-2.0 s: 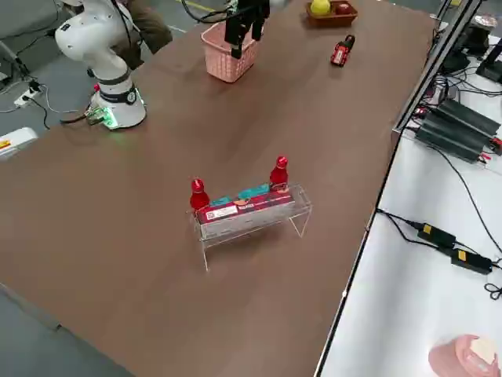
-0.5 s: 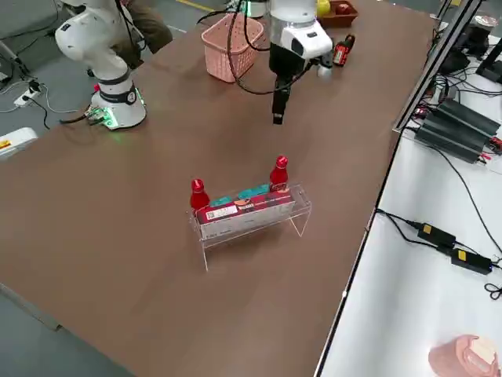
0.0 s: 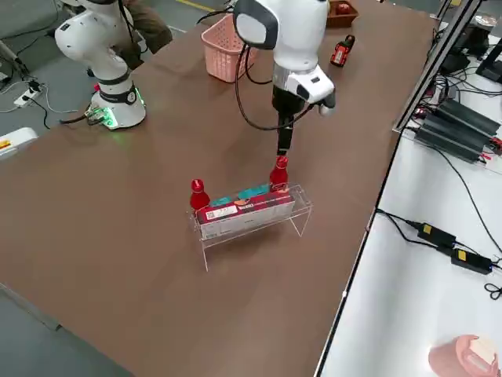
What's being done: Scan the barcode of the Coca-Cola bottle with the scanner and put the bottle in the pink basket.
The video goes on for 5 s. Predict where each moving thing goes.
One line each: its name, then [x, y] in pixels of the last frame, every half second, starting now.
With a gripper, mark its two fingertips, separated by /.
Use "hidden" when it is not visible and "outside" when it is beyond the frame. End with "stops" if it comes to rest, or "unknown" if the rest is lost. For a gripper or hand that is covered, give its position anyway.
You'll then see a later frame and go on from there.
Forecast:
red Coca-Cola bottle: [279, 175] [279, 175] [280, 175] [280, 175] [281, 174] [281, 175] [281, 175] [280, 174] [279, 163] [276, 139] [280, 118]
red and black barcode scanner: [342, 51] [342, 51] [342, 51] [342, 51] [342, 51] [342, 51] [342, 51] [343, 51] [345, 48] [347, 44] [349, 39]
left gripper: [281, 156]/[285, 141] [281, 164]/[285, 149] [281, 169]/[285, 155] [282, 169]/[285, 156] [282, 168]/[285, 158] [284, 169]/[285, 159] [285, 171]/[285, 160] [285, 169]/[284, 158] [282, 156]/[282, 147] [276, 130]/[279, 123] [278, 108]/[282, 103]
right gripper: outside outside [348, 29]/[365, 35] [344, 34]/[362, 40] [341, 40]/[358, 45] [340, 42]/[357, 47] [339, 44]/[356, 49] [341, 44]/[353, 48] [344, 42]/[352, 45] [347, 37]/[355, 41] [349, 32]/[358, 36]

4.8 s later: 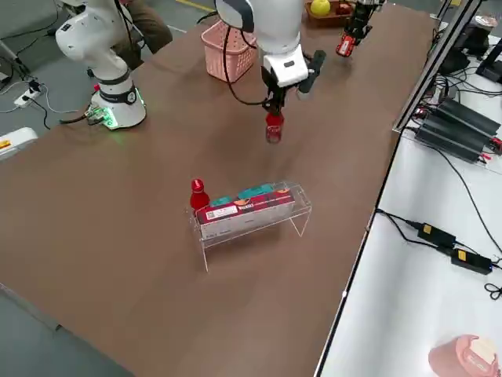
red Coca-Cola bottle: [275, 125] [288, 108] [302, 91] [315, 75] [323, 73] [331, 70] [337, 60] [342, 57] [346, 58] stops
red and black barcode scanner: [348, 41] [350, 36] [352, 31] [355, 27] [357, 30] [360, 33] stops
left gripper: [273, 114]/[277, 108] [286, 100]/[290, 95] [298, 86]/[304, 81] [311, 72]/[318, 68] [318, 71]/[326, 66] [326, 68]/[334, 62] [332, 59]/[340, 53] [337, 56]/[345, 49] [341, 57]/[348, 50] stops
right gripper: [348, 35]/[357, 38] [350, 29]/[359, 33] [352, 24]/[362, 27] [355, 19]/[364, 22] [356, 23]/[366, 25] [357, 26]/[367, 28] stops

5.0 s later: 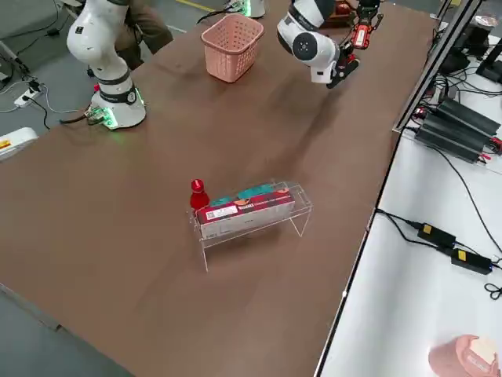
red Coca-Cola bottle: [347, 57] [323, 45] [299, 33] [275, 21] [262, 20] [249, 19] [235, 17] [237, 33] [239, 46] stops
red and black barcode scanner: [362, 32] [359, 36] [356, 40] [353, 43] [349, 46] [345, 49] [341, 53] stops
left gripper: [343, 56]/[350, 49] [319, 41]/[326, 35] [296, 26]/[302, 21] [272, 12]/[278, 8] [259, 9]/[266, 6] [246, 7]/[253, 4] [233, 4]/[241, 2] [236, 21]/[243, 19] [238, 34]/[246, 32] [238, 35]/[249, 33] [242, 36]/[255, 34]
right gripper: [359, 25]/[369, 27] [357, 29]/[367, 31] [355, 32]/[364, 35] [352, 35]/[362, 38] [349, 38]/[358, 42] [345, 42]/[354, 45] [341, 45]/[350, 48] [341, 45]/[350, 48] [340, 46]/[350, 49] [338, 46]/[352, 51] [339, 45]/[355, 50]

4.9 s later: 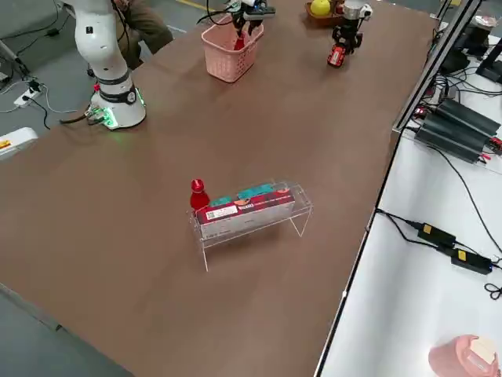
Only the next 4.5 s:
left gripper: [238, 35]/[251, 34] [256, 39]/[273, 33] [274, 42]/[296, 31] [266, 56]/[285, 41] [257, 57]/[277, 41] [249, 57]/[269, 40] [240, 56]/[262, 38] [241, 54]/[263, 37] stops
right gripper: [336, 46]/[353, 52] [347, 38]/[364, 44] [358, 30]/[374, 36] [372, 10]/[381, 18] outside outside outside outside outside outside

